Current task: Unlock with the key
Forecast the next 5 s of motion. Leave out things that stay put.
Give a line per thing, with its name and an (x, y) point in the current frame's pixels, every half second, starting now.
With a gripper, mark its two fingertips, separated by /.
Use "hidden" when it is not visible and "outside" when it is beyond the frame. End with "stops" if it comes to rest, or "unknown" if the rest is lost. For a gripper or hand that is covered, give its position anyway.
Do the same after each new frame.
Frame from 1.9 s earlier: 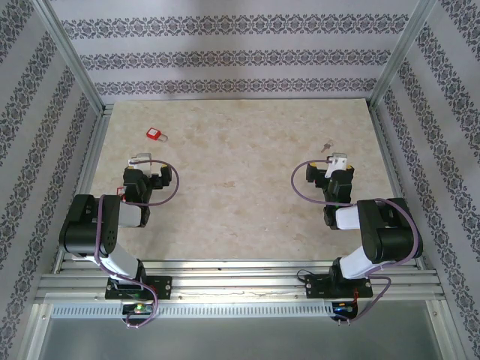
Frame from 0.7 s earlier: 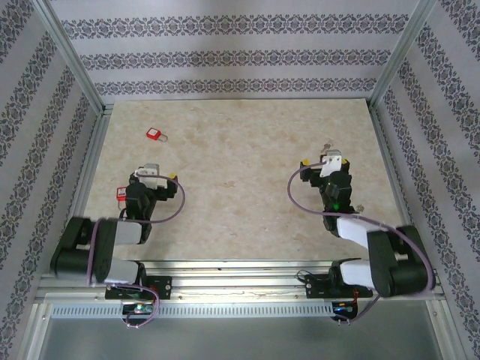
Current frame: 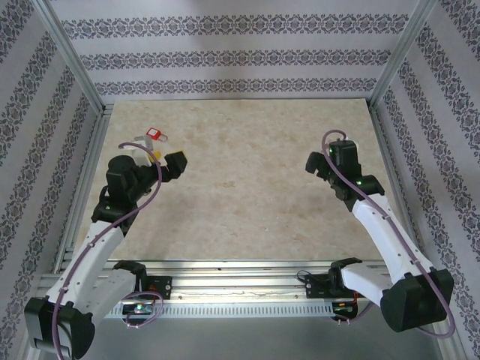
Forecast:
small metal key: hidden (359, 210) (359, 210) (359, 210) (359, 210) (359, 210) (353, 201) hidden hidden hidden (235, 147)
robot's left gripper: (161, 153)/(183, 152) (174, 178)/(194, 177) (173, 184)/(194, 182) (173, 188)/(194, 185) (174, 188)/(194, 185) (174, 188)/(194, 185) (173, 188)/(194, 185) (194, 179)/(207, 172) (221, 168)/(228, 174) (229, 159)/(240, 169) (234, 152)/(243, 164)
robot's right gripper: (316, 160)/(343, 169) (348, 197)/(368, 214) (355, 206)/(369, 219) (358, 205)/(367, 216) (354, 202)/(362, 210) (356, 204)/(360, 208) (355, 202)/(355, 202) (303, 153)/(303, 153) (237, 129)/(237, 129) (236, 138)/(236, 138) (235, 144)/(235, 144)

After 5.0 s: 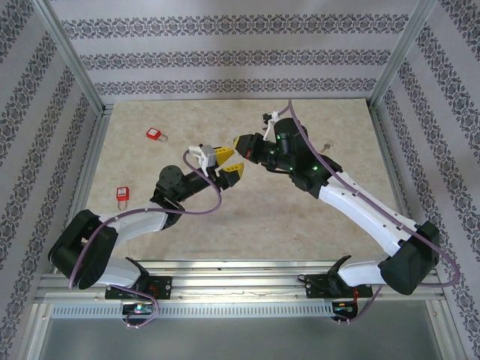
robot's left gripper: (234, 152)/(243, 164) (238, 154)/(241, 158) (238, 154)/(241, 158) (239, 155)/(239, 155) (230, 150)/(230, 150) (219, 144)/(219, 144) (222, 142)/(222, 142) (225, 143)/(225, 143) (225, 145)/(225, 145) stops
robot's right gripper: (235, 144)/(235, 144) (235, 149)/(235, 149) (234, 151)/(234, 151) (233, 152)/(233, 152) (233, 149)/(244, 158) (237, 144)/(247, 155) (236, 144)/(244, 155) (233, 144)/(240, 153) (231, 147)/(235, 152) (232, 148)/(234, 150) (237, 149)/(240, 153)

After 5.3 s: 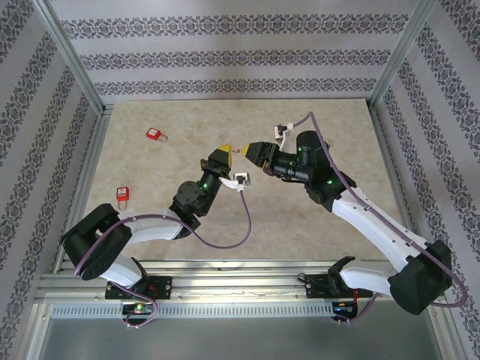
small metal key: (234, 151) (233, 154) (234, 154) (236, 154) (241, 155) (246, 156) (246, 159) (241, 166) (237, 171) stops
robot's left gripper: (228, 147)/(228, 147) (229, 148)/(229, 148) (230, 149)/(230, 149) (231, 149)/(231, 149) (231, 147)/(232, 150) (188, 133)/(217, 150) (142, 162)/(173, 159) (113, 193)/(137, 185) (116, 192)/(134, 187) (119, 192)/(129, 189) (119, 197)/(134, 192)
robot's right gripper: (243, 151)/(248, 156) (234, 155)/(240, 159) (234, 154)/(238, 157) (238, 153)/(239, 154) (240, 153)/(240, 153) (253, 154)/(253, 154) (245, 167)/(245, 167) (242, 173)/(242, 173) (239, 173)/(239, 173) stops

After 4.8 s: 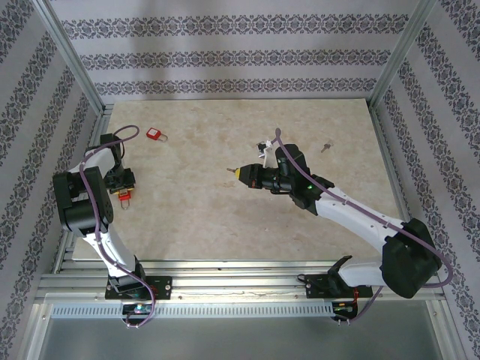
small metal key: (234, 171) (233, 172) (239, 169) (254, 161) (242, 171) (238, 177) (236, 175) (236, 175) (237, 178) (234, 180) (234, 182)
red padlock: (124, 196) (126, 196) (142, 181) (181, 145) (209, 168) (215, 176) (217, 178) (218, 179) stops
robot's left gripper: (120, 191)/(128, 189) (120, 196)/(133, 192) (123, 195)/(131, 192) (178, 148)/(186, 151) (211, 164)/(214, 174) (218, 171)/(219, 181) (221, 174)/(222, 184) (221, 174)/(222, 184) (221, 174)/(222, 184) (220, 175)/(221, 185) (220, 178)/(221, 188)
robot's right gripper: (237, 174)/(237, 174) (236, 174)/(236, 174) (237, 174)/(237, 174) (258, 164)/(258, 164) (249, 172)/(249, 172) (242, 180)/(242, 180) (239, 175)/(239, 175) (240, 178)/(240, 178) (239, 182)/(239, 182) (236, 183)/(236, 183) (235, 185)/(235, 185)

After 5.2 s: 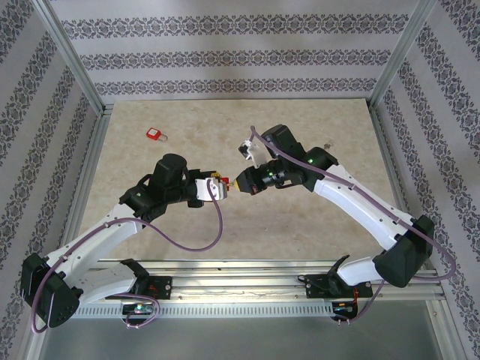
small metal key: (235, 183) (235, 184) (232, 182) (234, 173) (238, 155) (237, 150) (238, 155) (238, 160) (232, 167) (227, 174) (224, 181)
red padlock: (217, 184) (219, 185) (220, 183) (223, 173) (226, 154) (224, 149) (224, 154) (224, 159) (219, 164) (215, 167) (213, 170)
robot's left gripper: (221, 180)/(222, 190) (223, 182)/(224, 191) (225, 181)/(227, 190) (226, 172)/(229, 181) (230, 148)/(234, 155) (225, 147)/(244, 167) (191, 149)/(219, 171) (206, 175)/(220, 167) (217, 176)/(223, 162) (217, 168)/(218, 163) (216, 170)/(218, 166)
robot's right gripper: (236, 186)/(236, 186) (235, 188)/(235, 188) (231, 186)/(231, 186) (233, 177)/(233, 178) (238, 153)/(238, 153) (239, 150)/(239, 150) (244, 155)/(244, 155) (241, 160)/(241, 160) (231, 169)/(231, 169) (225, 175)/(225, 175) (224, 180)/(226, 179)

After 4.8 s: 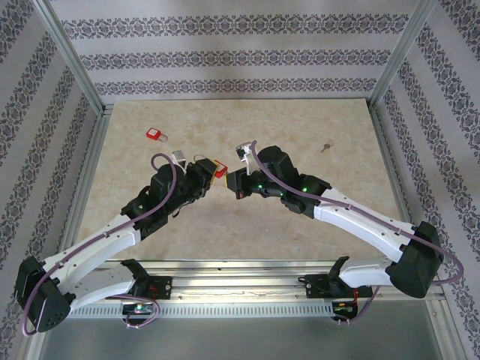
small metal key: (226, 175) (221, 189) (221, 198) (222, 206) (223, 210) (222, 210) hidden hidden hidden hidden (223, 239)
red padlock: (214, 166) (213, 176) (217, 182) (222, 188) (225, 192) (224, 193) (223, 194) (221, 195) (220, 196) (226, 212) (231, 227)
robot's left gripper: (216, 169)/(218, 164) (212, 175)/(214, 172) (222, 190)/(225, 191) (225, 193)/(228, 194) (226, 194)/(229, 196) (226, 195)/(228, 196) (221, 190)/(225, 193) (218, 187)/(222, 190) (218, 197)/(221, 200) (222, 212)/(225, 215) (229, 225)/(232, 226)
robot's right gripper: (225, 178)/(225, 178) (228, 172)/(241, 170) (230, 170)/(237, 169) (228, 176)/(233, 175) (229, 173)/(235, 171) (227, 175)/(227, 175) (230, 175)/(230, 175) (230, 173)/(230, 173) (239, 159)/(247, 164) (254, 162)/(272, 169) (255, 168)/(274, 174)

